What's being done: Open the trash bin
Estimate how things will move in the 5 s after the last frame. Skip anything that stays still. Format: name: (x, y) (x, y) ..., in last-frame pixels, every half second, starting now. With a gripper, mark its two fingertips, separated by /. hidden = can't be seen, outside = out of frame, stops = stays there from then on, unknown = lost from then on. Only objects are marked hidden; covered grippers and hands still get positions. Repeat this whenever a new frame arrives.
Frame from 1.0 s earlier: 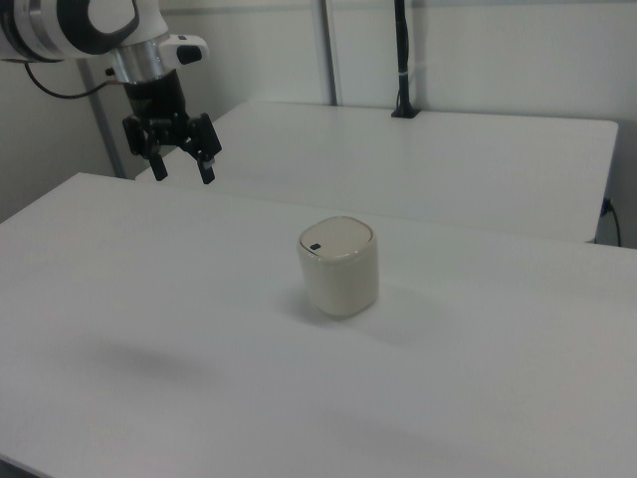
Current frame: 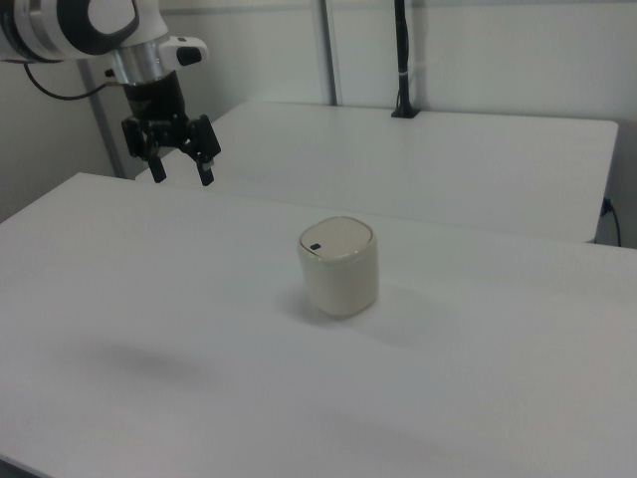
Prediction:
gripper: (208, 183)/(165, 181) (209, 183)/(165, 181) (209, 184)/(165, 182) (213, 184)/(170, 182) (213, 185)/(171, 183) (200, 192)/(187, 191) (198, 195)/(197, 195) (260, 198)/(259, 198) (304, 224)/(304, 224) (329, 233)/(329, 232) (330, 248)/(329, 247)

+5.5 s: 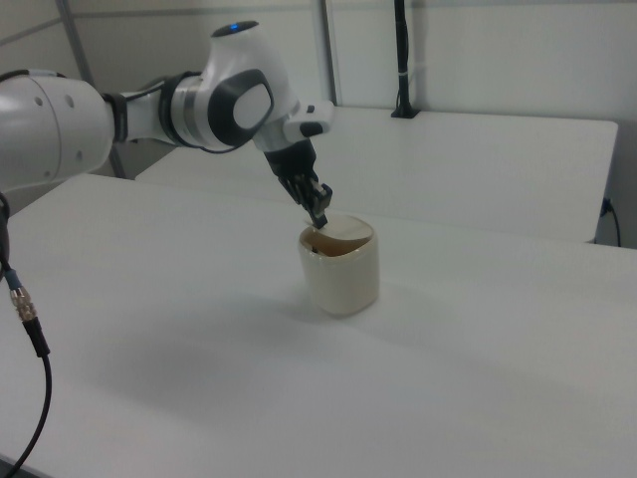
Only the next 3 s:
cream trash bin lid: (338, 227) (343, 220) (348, 212) (352, 204) stops
gripper: (324, 226)/(324, 226) (260, 204)/(260, 204) (212, 190)/(210, 190) (208, 191)/(187, 189) (211, 193)/(172, 189) stops

